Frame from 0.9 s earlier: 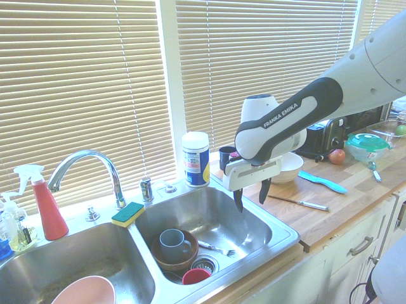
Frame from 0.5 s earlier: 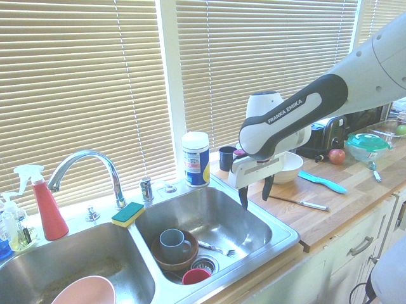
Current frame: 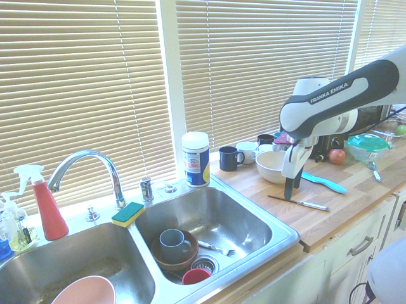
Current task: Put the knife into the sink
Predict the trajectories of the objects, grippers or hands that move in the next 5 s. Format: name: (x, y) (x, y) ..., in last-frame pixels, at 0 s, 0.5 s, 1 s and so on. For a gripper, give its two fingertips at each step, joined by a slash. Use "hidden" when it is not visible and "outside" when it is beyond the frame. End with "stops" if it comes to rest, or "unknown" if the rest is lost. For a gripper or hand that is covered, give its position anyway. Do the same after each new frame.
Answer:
silver knife: (299, 203) (299, 203) (299, 203) (299, 203) (299, 203) (299, 203) (298, 205) (293, 198) (280, 192) (255, 187) (238, 205)
white robot gripper with black fingers: (287, 200)/(296, 188) (299, 205)/(306, 192) (310, 210)/(317, 197) (319, 214)/(324, 201) (317, 216)/(323, 203) (313, 213)/(318, 205) (313, 212)/(315, 208) (307, 206)/(311, 203) (292, 201)/(296, 198) (263, 198)/(268, 196) (245, 215)/(250, 213)

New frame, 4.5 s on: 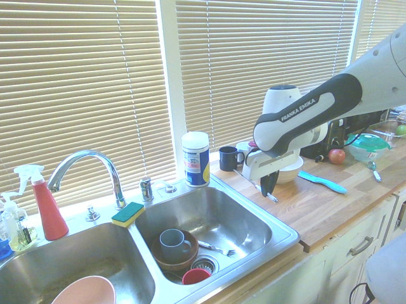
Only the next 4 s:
silver knife: (256, 186) (239, 204) (223, 223) (209, 238) (207, 242) (205, 246) (205, 247) (206, 249) (206, 251)
white robot gripper with black fingers: (265, 197)/(270, 194) (246, 214)/(251, 212) (228, 231)/(233, 229) (213, 246)/(218, 243) (211, 250)/(216, 248) (209, 254)/(214, 252) (209, 256)/(214, 254) stops

